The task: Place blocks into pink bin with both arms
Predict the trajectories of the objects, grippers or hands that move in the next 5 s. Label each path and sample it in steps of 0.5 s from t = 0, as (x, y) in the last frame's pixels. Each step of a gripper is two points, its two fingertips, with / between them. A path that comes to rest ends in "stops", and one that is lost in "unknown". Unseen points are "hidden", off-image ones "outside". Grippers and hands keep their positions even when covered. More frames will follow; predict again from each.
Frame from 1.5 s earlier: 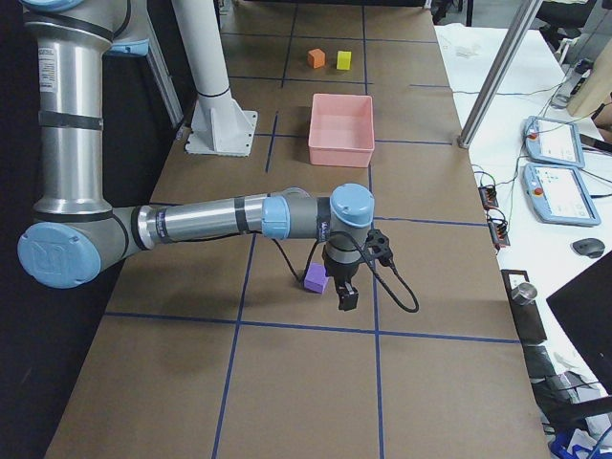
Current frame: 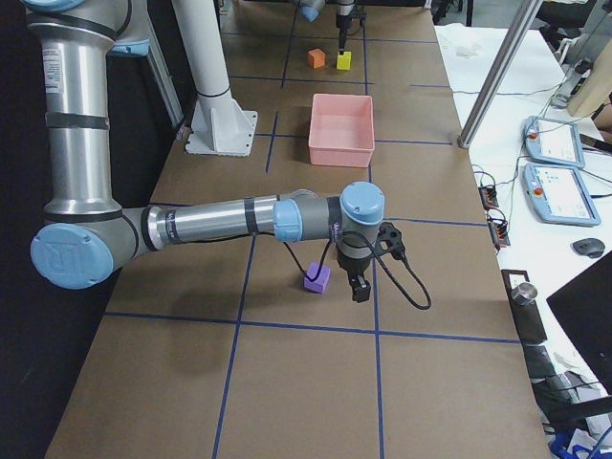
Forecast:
yellow block: (344, 60) (344, 60) (348, 61) (351, 66) (350, 79) (350, 92) (349, 105) (348, 118) stops
robot's left gripper: (342, 45)/(340, 54) (342, 51)/(340, 61) (343, 55)/(342, 62) (353, 54)/(352, 60) (351, 69)/(352, 75) (342, 84)/(344, 94) (339, 71)/(338, 83) (346, 56)/(341, 67) stops
robot's right gripper: (344, 267)/(356, 297) (343, 267)/(356, 298) (343, 267)/(356, 298) (343, 267)/(356, 297) (343, 267)/(355, 297) (343, 266)/(355, 297) (345, 258)/(357, 288) (351, 227)/(366, 251) (346, 226)/(360, 247) (341, 233)/(354, 255) (341, 237)/(353, 255)

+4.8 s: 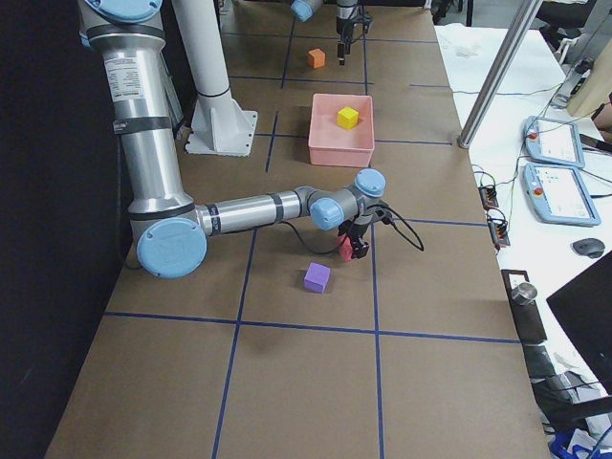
red block: (350, 246) (355, 239) (366, 194) (363, 149) (355, 126) (354, 150) (354, 150) (354, 150) hidden hidden hidden
robot's left gripper: (347, 54)/(342, 65) (347, 53)/(342, 64) (354, 41)/(349, 51) (361, 21)/(353, 30) (360, 17)/(351, 26) (353, 15)/(345, 24) (342, 17)/(333, 25) (334, 33)/(322, 41) (330, 43)/(317, 48) (325, 46)/(313, 51) (320, 52)/(308, 56)
robot's right gripper: (341, 236)/(353, 256) (347, 230)/(356, 244) (363, 190)/(370, 204) (364, 135)/(366, 149) (352, 109)/(350, 121) (348, 105)/(346, 122) (352, 118)/(356, 136) (354, 142)/(363, 161) (354, 155)/(365, 176) (352, 158)/(363, 179) (351, 161)/(361, 182)

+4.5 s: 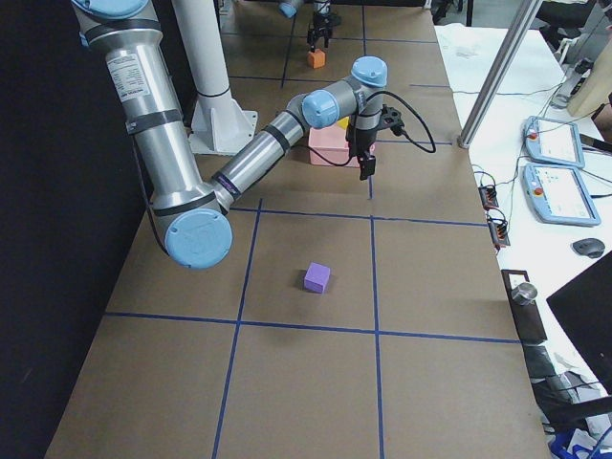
orange block: (317, 58) (317, 58) (317, 58) (322, 60) (335, 63) (343, 73) (340, 100) (338, 127) (337, 136) stops
robot's left gripper: (325, 46)/(313, 51) (320, 52)/(308, 56) (318, 56)/(307, 60) (324, 57)/(316, 61) (345, 55)/(338, 60) (341, 73)/(337, 80) (338, 83)/(335, 94) (335, 78)/(331, 89) stops
robot's right gripper: (352, 158)/(363, 179) (351, 161)/(361, 182) (351, 162)/(361, 183) (352, 164)/(364, 185) (356, 188)/(371, 211) (347, 225)/(363, 250) (333, 246)/(350, 272) (334, 256)/(349, 282) (329, 258)/(349, 278) (313, 265)/(336, 281) (305, 271)/(327, 287)

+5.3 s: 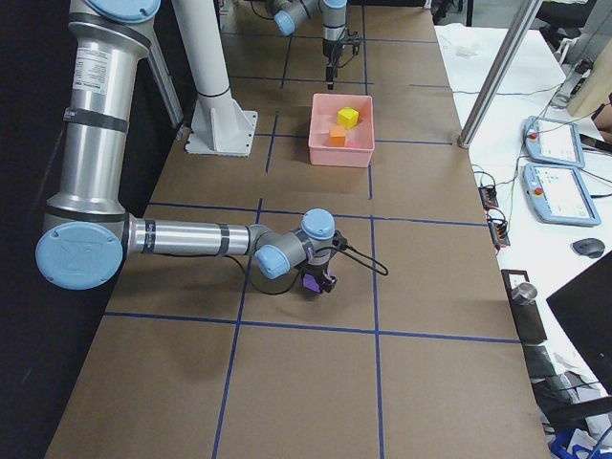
purple block: (317, 278) (327, 261) (334, 226) (340, 183) (346, 139) (345, 129) (341, 137) (337, 145) hidden hidden (336, 147)
robot's left gripper: (334, 78)/(330, 90) (335, 76)/(331, 88) (346, 60)/(338, 71) (361, 36)/(352, 47) (373, 7)/(364, 16) outside/(364, 5) outside/(362, 5) outside outside outside outside
robot's right gripper: (305, 277)/(322, 290) (315, 263)/(329, 273) (333, 231)/(344, 244) (345, 186)/(350, 199) (344, 132)/(345, 144) (335, 118)/(333, 129) (334, 112)/(331, 128) (346, 114)/(344, 132) (358, 139)/(362, 159) (356, 195)/(368, 218) (323, 264)/(336, 294)

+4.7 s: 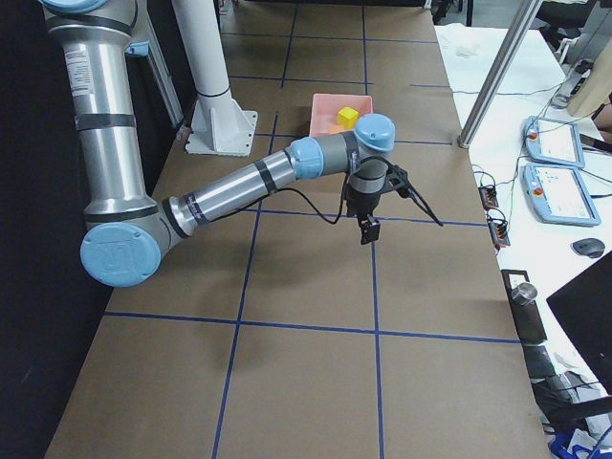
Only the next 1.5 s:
robot's right gripper: (350, 218)/(363, 244) (309, 277)/(320, 309) (300, 285)/(307, 319) (300, 285)/(307, 318)

